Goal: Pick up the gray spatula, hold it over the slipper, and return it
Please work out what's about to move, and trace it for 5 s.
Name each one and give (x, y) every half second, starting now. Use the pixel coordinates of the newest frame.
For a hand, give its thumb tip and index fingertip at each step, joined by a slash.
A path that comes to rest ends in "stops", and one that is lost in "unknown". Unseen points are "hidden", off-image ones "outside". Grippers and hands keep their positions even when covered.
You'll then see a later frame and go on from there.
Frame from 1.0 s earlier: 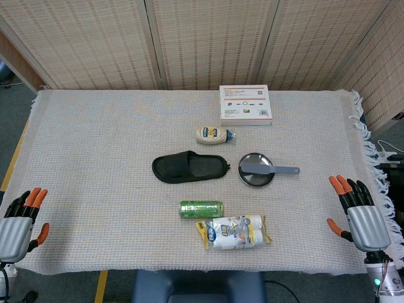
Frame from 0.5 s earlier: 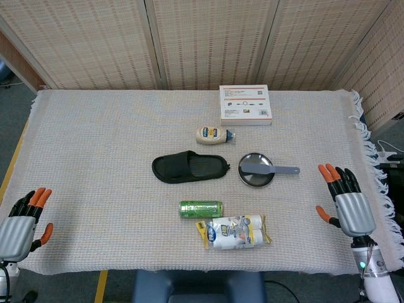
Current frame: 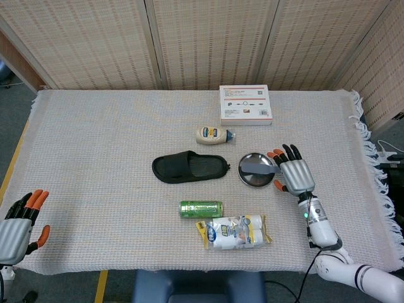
gray spatula: (269, 169) (269, 169) (269, 170) (269, 172) (268, 171) (262, 165) (246, 160) (233, 163) (226, 166) (222, 167) (217, 169)
right robot hand: (275, 181)/(268, 153) (263, 177)/(259, 155) (259, 177)/(256, 158) (257, 177)/(256, 159) (256, 176)/(255, 160) (249, 169)/(246, 154) (232, 164)/(228, 150) (217, 168)/(213, 155) (210, 172)/(204, 159) (206, 173)/(200, 160) (201, 175)/(196, 162)

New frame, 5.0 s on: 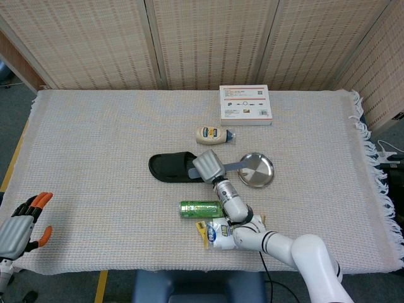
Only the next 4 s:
gray spatula: (217, 169) (223, 166) (220, 167) (230, 163) (257, 166) (275, 171) (273, 169) stops
left robot hand: (50, 227)/(52, 194) (50, 229)/(52, 194) (48, 228)/(49, 194) (50, 229)/(52, 195) (53, 229)/(56, 196) stops
right robot hand: (201, 175)/(196, 162) (208, 171)/(203, 158) (205, 173)/(199, 160) (215, 168)/(209, 155) (243, 170)/(238, 156) (262, 177)/(258, 161) (261, 177)/(253, 155) (268, 181)/(258, 150) (278, 184)/(268, 151)

